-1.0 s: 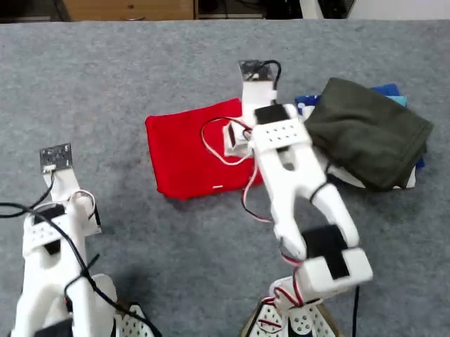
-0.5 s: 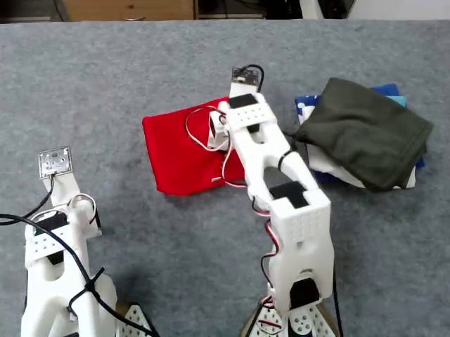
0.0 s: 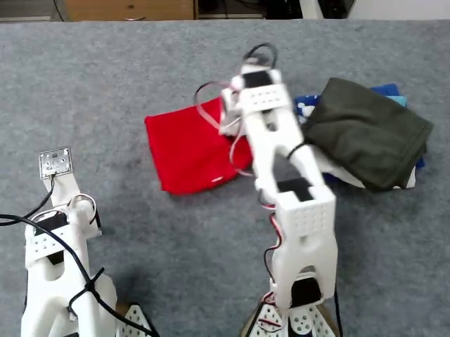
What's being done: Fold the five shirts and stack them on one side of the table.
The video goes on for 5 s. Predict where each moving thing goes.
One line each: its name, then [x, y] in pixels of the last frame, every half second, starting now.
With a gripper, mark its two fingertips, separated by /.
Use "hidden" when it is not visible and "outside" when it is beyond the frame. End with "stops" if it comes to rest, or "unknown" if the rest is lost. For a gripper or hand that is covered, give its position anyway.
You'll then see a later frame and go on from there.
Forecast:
folded red shirt: [204, 143] [316, 95] [366, 114] [370, 123] [373, 128] stops
left gripper: [90, 229]/[82, 231] [90, 229]/[82, 231] [90, 229]/[82, 231] [90, 231]/[82, 233] [94, 234]/[85, 236] [101, 242]/[93, 242] [107, 247]/[100, 247] stops
right gripper: [255, 124]/[248, 126] [349, 79]/[343, 79] [425, 121]/[419, 117] [424, 148]/[409, 140] [401, 175]/[381, 164] [344, 202]/[326, 191] [298, 225]/[281, 215] [291, 232]/[279, 228] [285, 238]/[278, 239] stops

